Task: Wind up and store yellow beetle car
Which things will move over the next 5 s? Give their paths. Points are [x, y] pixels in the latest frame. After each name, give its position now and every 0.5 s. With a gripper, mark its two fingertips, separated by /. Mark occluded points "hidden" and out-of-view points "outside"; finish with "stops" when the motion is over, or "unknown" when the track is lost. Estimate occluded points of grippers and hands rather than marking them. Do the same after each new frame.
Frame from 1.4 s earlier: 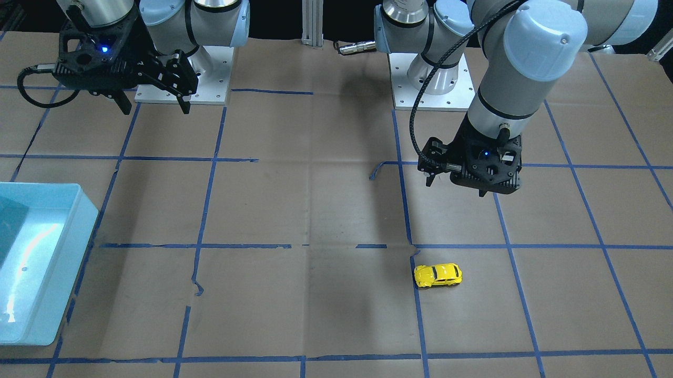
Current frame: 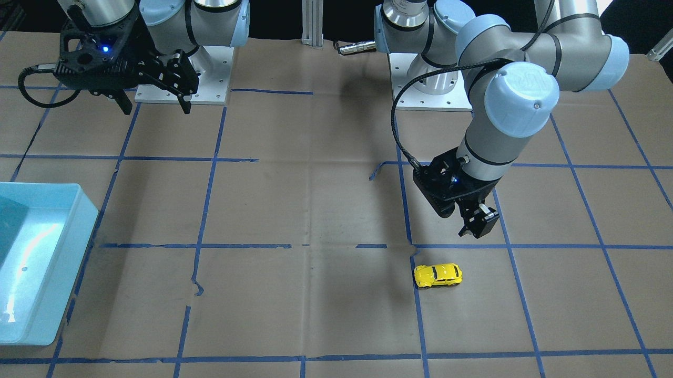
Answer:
robot's left gripper: [462, 231]/[435, 195] [454, 240]/[440, 203] [445, 262]/[433, 223] [440, 271]/[429, 232] [437, 268]/[427, 230] [442, 268]/[435, 230] [450, 282]/[443, 245] [447, 288]/[440, 253] [446, 285]/[441, 253] [448, 279]/[446, 263] [449, 280]/[447, 265]

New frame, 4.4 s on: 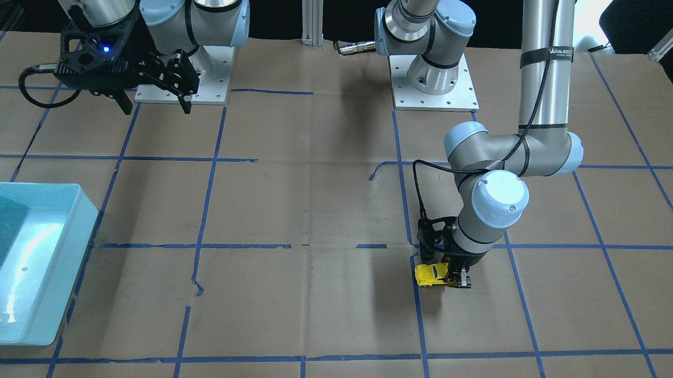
yellow beetle toy car: [439, 275] [439, 276] [438, 275] [442, 275] [448, 274] [454, 274] [466, 273] [477, 272] [487, 271] [469, 271] [389, 274]
robot's left gripper: [448, 281]/[445, 261] [449, 280]/[447, 265] [447, 279]/[446, 264] [446, 279]/[444, 264] [451, 278]/[450, 263] [465, 278]/[463, 263] [477, 278]/[474, 263] [487, 277]/[484, 262] [498, 276]/[495, 261] [506, 281]/[501, 257] [527, 287]/[518, 253]

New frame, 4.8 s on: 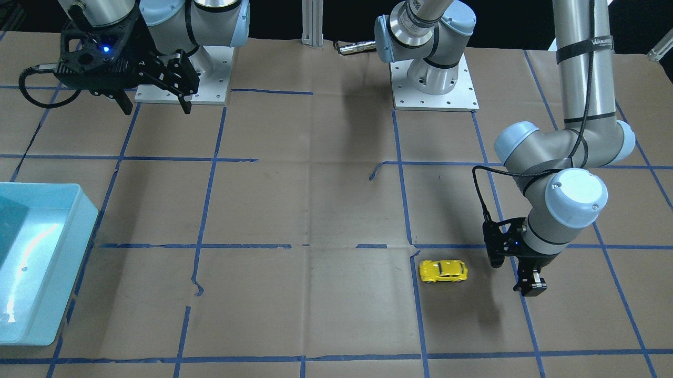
yellow beetle toy car: [443, 271] [309, 279] [174, 287] [102, 292] stops
robot's left gripper: [517, 287]/[509, 255] [530, 285]/[521, 250] [518, 259]/[506, 223] [508, 245]/[484, 211] [499, 233]/[464, 206] [494, 226]/[451, 206] [493, 208]/[445, 201] [489, 207]/[442, 204] [490, 205]/[444, 204] [501, 199]/[454, 200] [503, 185]/[455, 186]
robot's right gripper: [187, 110]/[133, 111] [187, 110]/[133, 111] [186, 110]/[132, 111] [186, 111]/[132, 113] [179, 129]/[128, 149] [156, 170]/[115, 203] [134, 217]/[114, 260] [102, 247]/[94, 290] [103, 262]/[94, 304] [110, 268]/[102, 308] [107, 279]/[103, 299]

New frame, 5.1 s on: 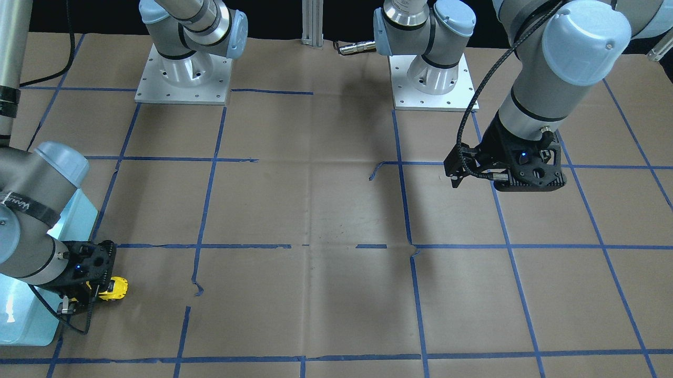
yellow beetle toy car: [100, 289] [85, 269] [39, 253] [12, 245] [10, 245] [8, 246] [11, 251] stops
robot's left gripper: [503, 184]/[455, 184] [497, 181]/[450, 185] [478, 156]/[431, 160] [476, 133]/[429, 137] [472, 135]/[426, 138] [469, 136]/[423, 139] stops
robot's right gripper: [106, 278]/[102, 298] [93, 260]/[85, 282] [59, 238]/[37, 257] [17, 230]/outside [5, 232]/outside [14, 247]/outside [22, 253]/[1, 252] [24, 252]/outside outside [27, 154]/outside [138, 136]/[80, 133]

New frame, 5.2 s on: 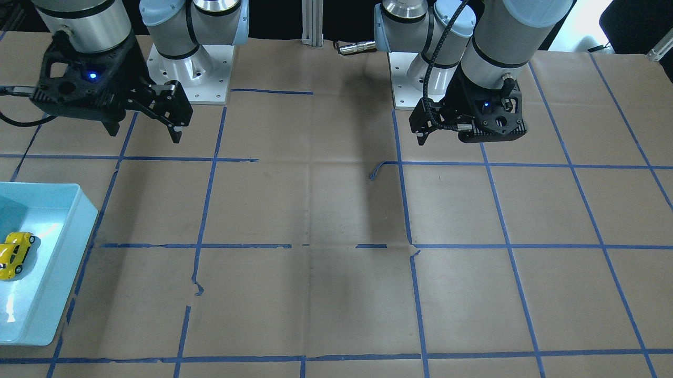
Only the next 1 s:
robot's right gripper: [173, 138]/[116, 132] [205, 135]/[151, 130] [205, 133]/[150, 128]

